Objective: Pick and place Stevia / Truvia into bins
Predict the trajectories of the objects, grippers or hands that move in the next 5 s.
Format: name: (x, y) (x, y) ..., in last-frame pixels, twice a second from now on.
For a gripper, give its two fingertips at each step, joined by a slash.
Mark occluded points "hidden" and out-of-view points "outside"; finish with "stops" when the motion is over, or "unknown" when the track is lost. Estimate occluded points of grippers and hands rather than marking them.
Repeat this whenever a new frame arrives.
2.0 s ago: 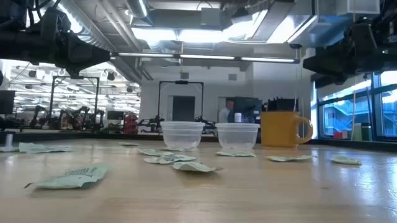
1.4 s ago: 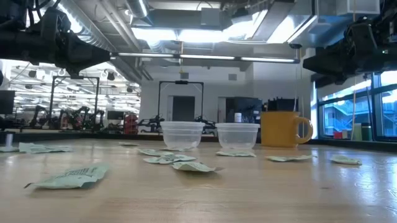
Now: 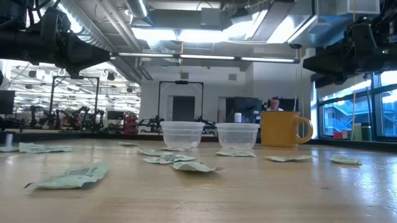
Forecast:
green sweetener packet: (346, 160) (346, 160) (346, 160) (346, 160) (346, 160) (346, 160) (346, 160) (346, 160) (345, 160) (340, 159) (284, 111)
robot's right gripper: (304, 63)/(303, 66) (304, 63)/(303, 66) (304, 63)/(303, 66) (304, 63)/(303, 66) (304, 75)/(302, 79) (305, 84)/(302, 87) (338, 136)/(334, 136) (335, 151)/(330, 151) (345, 170)/(341, 169) (337, 163)/(337, 163) (283, 109)/(283, 109)

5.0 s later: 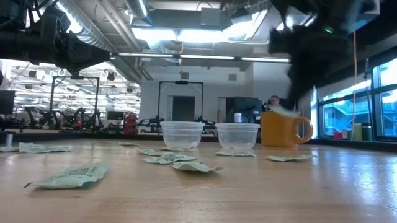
green sweetener packet: (284, 111) (244, 103) (239, 133) (239, 134) (238, 138) (237, 143) stops
green sweetener packet: (129, 144) (129, 144) (129, 144) (129, 144) (129, 144) (129, 144) (129, 144) (129, 145) (131, 144) (135, 138) (152, 109)
robot's left gripper: (110, 59)/(109, 56) (110, 59)/(109, 56) (110, 60)/(109, 57) (110, 60)/(109, 57) (111, 59)/(110, 57) (135, 74)/(133, 72) (132, 126)/(131, 128) (133, 139)/(132, 141) (131, 147)/(130, 148) (130, 144)/(130, 144) (154, 89)/(154, 89)
robot's right gripper: (283, 109)/(283, 109) (247, 102)/(247, 102) (242, 129)/(242, 129) (242, 128)/(242, 128) (244, 90)/(246, 91) (260, 70)/(262, 73) (260, 75)/(262, 78) stops

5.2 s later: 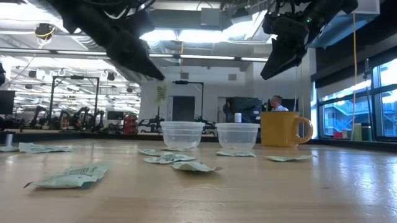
green sweetener packet: (161, 92) (175, 108) (175, 115) (177, 132) (178, 142) (178, 142) (178, 142) hidden hidden hidden (181, 141)
robot's left gripper: (163, 79)/(163, 79) (180, 96)/(180, 96) (180, 107)/(180, 107) (178, 113)/(178, 113) (185, 91)/(183, 91) (184, 105)/(182, 107) (196, 124)/(194, 128) (188, 144)/(185, 149) (183, 150)/(183, 151) (180, 153)/(180, 153) (175, 156)/(175, 157)

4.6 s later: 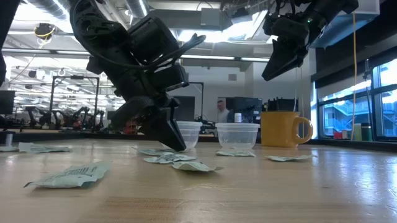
green sweetener packet: (173, 148) (172, 149) (173, 138) (179, 101) (182, 118) (182, 132) (182, 142) stops
green sweetener packet: (154, 152) (154, 152) (154, 152) (154, 152) (154, 152) (154, 152) (154, 152) (154, 152) (156, 152) (159, 130) (168, 111)
robot's left gripper: (181, 153)/(179, 154) (174, 157)/(174, 157) (182, 139)/(182, 139) (186, 87)/(186, 87) (183, 117)/(183, 117) (183, 120)/(183, 120) (182, 103)/(180, 102) (162, 115)/(160, 115) (152, 154)/(148, 155) (148, 159)/(148, 159) (169, 99)/(168, 99)
robot's right gripper: (263, 77)/(265, 80) (263, 77)/(265, 80) (263, 78)/(265, 80) (264, 78)/(266, 81) (264, 78)/(266, 81) (264, 78)/(266, 81) (265, 79)/(266, 81) (264, 78)/(266, 81) (264, 78)/(266, 81) (264, 78)/(266, 81) (257, 71)/(259, 74)

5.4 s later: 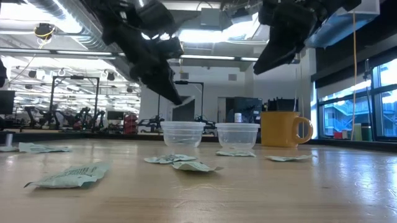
green sweetener packet: (182, 103) (182, 122) (182, 125) (183, 138) stops
green sweetener packet: (236, 154) (236, 154) (236, 153) (240, 149) (244, 140) (243, 105) (241, 114) (239, 121) stops
robot's left gripper: (180, 104)/(180, 104) (179, 126)/(179, 126) (180, 125)/(179, 125) (179, 121)/(179, 121) (194, 93)/(193, 93) (188, 86)/(187, 86) (187, 102)/(184, 101) (183, 143)/(177, 144) (182, 149)/(176, 150) (181, 156)/(174, 158) (175, 161)/(174, 161)
robot's right gripper: (254, 70)/(254, 74) (237, 113)/(234, 112) (246, 154)/(243, 152) (246, 156)/(246, 155) (242, 141)/(242, 141) (243, 96)/(243, 96) (241, 118)/(241, 118) stops

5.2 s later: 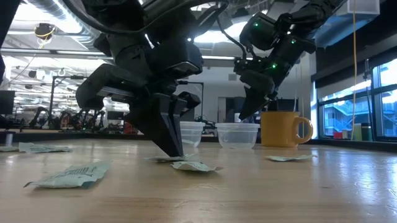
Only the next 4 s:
green sweetener packet: (239, 121) (238, 134) (237, 142) stops
green sweetener packet: (170, 159) (167, 157) (164, 149) (168, 122) (178, 110) (179, 130) (181, 138) stops
robot's left gripper: (174, 162)/(173, 162) (172, 163)/(172, 163) (169, 150)/(169, 150) (176, 103)/(176, 103) (182, 108)/(182, 108) (180, 128)/(180, 128) (185, 118)/(185, 118) (190, 97)/(190, 97) (192, 95)/(191, 95)
robot's right gripper: (239, 119)/(240, 119) (240, 120)/(242, 120) (244, 88)/(243, 94) (283, 103)/(273, 108) (283, 124)/(275, 126) (288, 146)/(281, 146) (293, 151)/(286, 150) (301, 162)/(296, 161) (300, 170)/(299, 169)

